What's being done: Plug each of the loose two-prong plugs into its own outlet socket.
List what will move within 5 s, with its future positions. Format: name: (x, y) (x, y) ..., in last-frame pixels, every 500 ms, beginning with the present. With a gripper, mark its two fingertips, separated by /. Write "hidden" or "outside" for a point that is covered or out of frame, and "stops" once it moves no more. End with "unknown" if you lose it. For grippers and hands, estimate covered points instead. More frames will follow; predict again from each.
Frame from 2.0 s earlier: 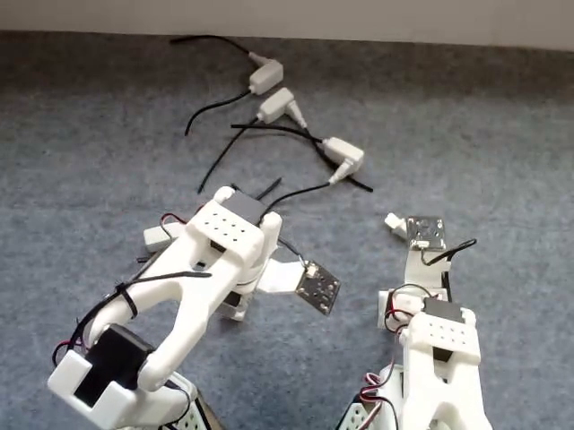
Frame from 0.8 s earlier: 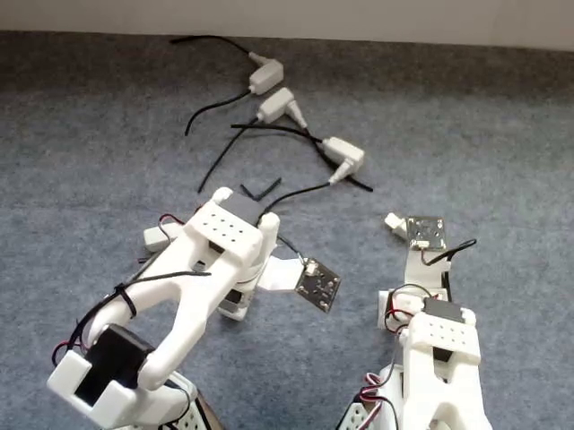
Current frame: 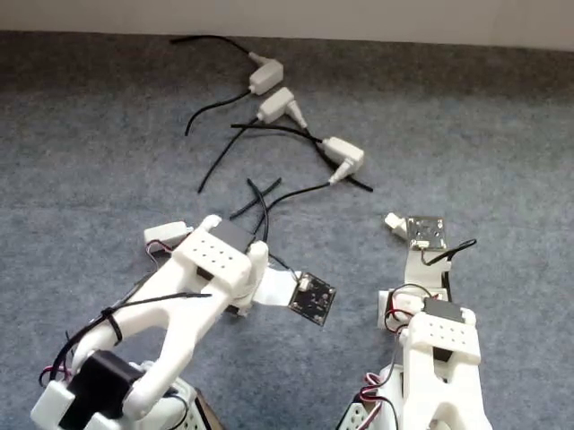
white two-prong plug with black cord: hidden hidden (238, 287) (238, 287) (238, 287) (241, 286) (252, 288) hidden hidden hidden (245, 163)
white outlet socket with black cord: (239, 292) (242, 286) (244, 279) (244, 279) (244, 279) (247, 280) (257, 283) hidden hidden hidden (250, 139)
left gripper: (235, 297)/(231, 309) (234, 266)/(236, 284) (231, 218)/(261, 242) (230, 235)/(284, 241) (233, 271)/(281, 275) (239, 273)/(278, 282) (248, 257)/(273, 262) (234, 190)/(260, 194) (225, 137)/(251, 140) (232, 143)/(260, 150) (220, 143)/(260, 157)

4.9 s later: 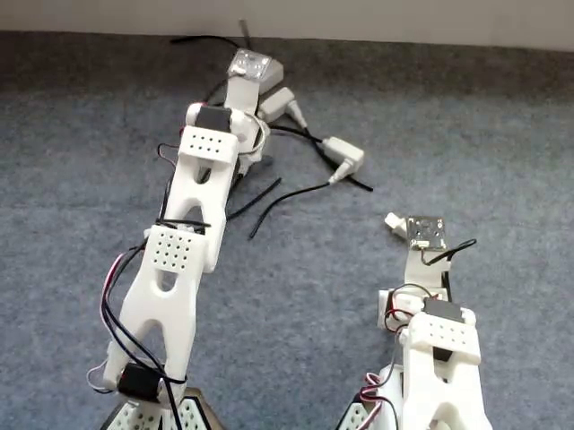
white outlet socket with black cord: (168, 236) (168, 236) (168, 236) (168, 236) hidden hidden (158, 212) (152, 207) (150, 208) (150, 208) (150, 202)
left gripper: (233, 149)/(272, 162) (166, 121)/(213, 139) (118, 166)/(163, 203) (136, 226)/(157, 292) (169, 222)/(183, 278) (163, 208)/(177, 244) (159, 198)/(174, 222) (150, 194)/(165, 218) (140, 187)/(155, 209) (143, 193)/(162, 222) (150, 193)/(164, 218)

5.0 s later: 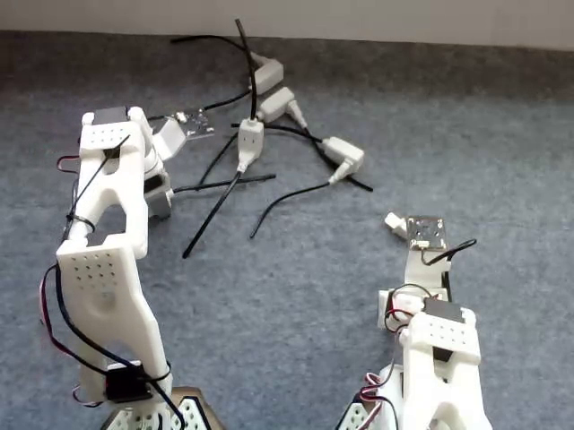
white two-prong plug with black cord: (246, 161) (248, 157) (261, 155) (265, 154) stops
white outlet socket with black cord: (150, 202) (161, 209) hidden hidden hidden hidden (206, 258) stops
left gripper: (150, 193)/(164, 218) (162, 200)/(175, 227) (229, 239)/(247, 263) (242, 262)/(267, 273) (222, 264)/(253, 266) (204, 260)/(239, 261) (186, 256)/(225, 256) (193, 248)/(232, 247) (203, 240)/(241, 240) (201, 242)/(238, 240) (199, 243)/(234, 240)
right gripper: (413, 306)/(425, 308) (413, 306)/(425, 308) (413, 306)/(425, 308) (413, 306)/(425, 308) (413, 306)/(425, 308) (413, 306)/(425, 308) (413, 306)/(425, 308) (413, 305)/(425, 307) (412, 300)/(425, 301) (410, 276)/(424, 276) (408, 252)/(423, 251)

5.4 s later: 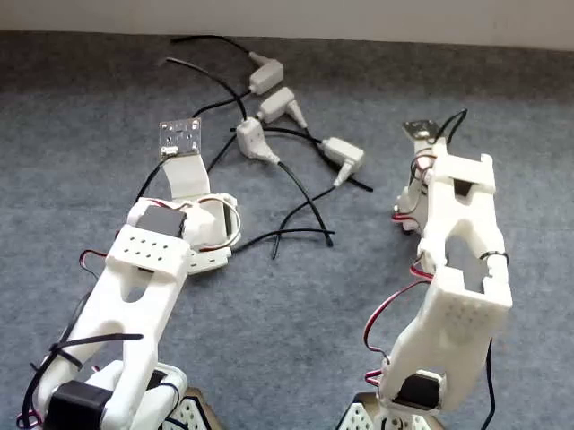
white two-prong plug with black cord: hidden hidden hidden (309, 239) (308, 253) (308, 253) (309, 253) hidden (309, 253) stops
left gripper: (197, 244)/(231, 240) (191, 242)/(224, 238) (185, 240)/(216, 235) (178, 238)/(208, 233) (178, 238)/(208, 233) (181, 235)/(216, 230) (240, 239)/(296, 236) (281, 260)/(331, 276) (297, 255)/(326, 271) (298, 250)/(320, 260) (301, 249)/(316, 256)
right gripper: (406, 233)/(422, 230) (371, 237)/(386, 236) (335, 241)/(350, 241) (300, 245)/(314, 246) (297, 260)/(315, 258) (283, 203)/(310, 200) (397, 152)/(429, 156) (497, 218)/(520, 228) (499, 250)/(518, 259) (496, 253)/(515, 261) (495, 254)/(514, 262)

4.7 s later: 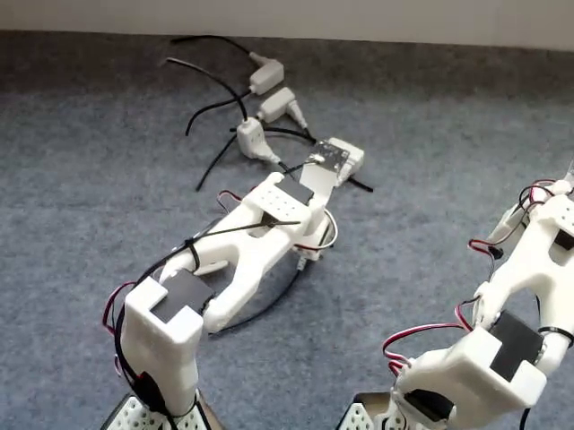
white two-prong plug with black cord: (308, 252) (308, 252) (308, 252) hidden hidden (314, 228) (314, 230) (315, 230) hidden (309, 239) (314, 233)
left gripper: (299, 248)/(317, 256) (301, 249)/(316, 256) (306, 247)/(320, 254) (317, 241)/(330, 249) (315, 234)/(332, 242) (305, 228)/(328, 235) (304, 227)/(329, 234) (305, 228)/(329, 234) (306, 228)/(327, 235) (308, 226)/(323, 236) (311, 223)/(324, 233)
right gripper: (495, 254)/(514, 262) (495, 254)/(514, 262) (494, 256)/(513, 264) (490, 259)/(510, 267) (474, 250)/(497, 257) (451, 231)/(477, 240) (421, 210)/(452, 213) (352, 226)/(386, 218) (299, 238)/(332, 227) (311, 225)/(336, 219) (334, 201)/(352, 198)

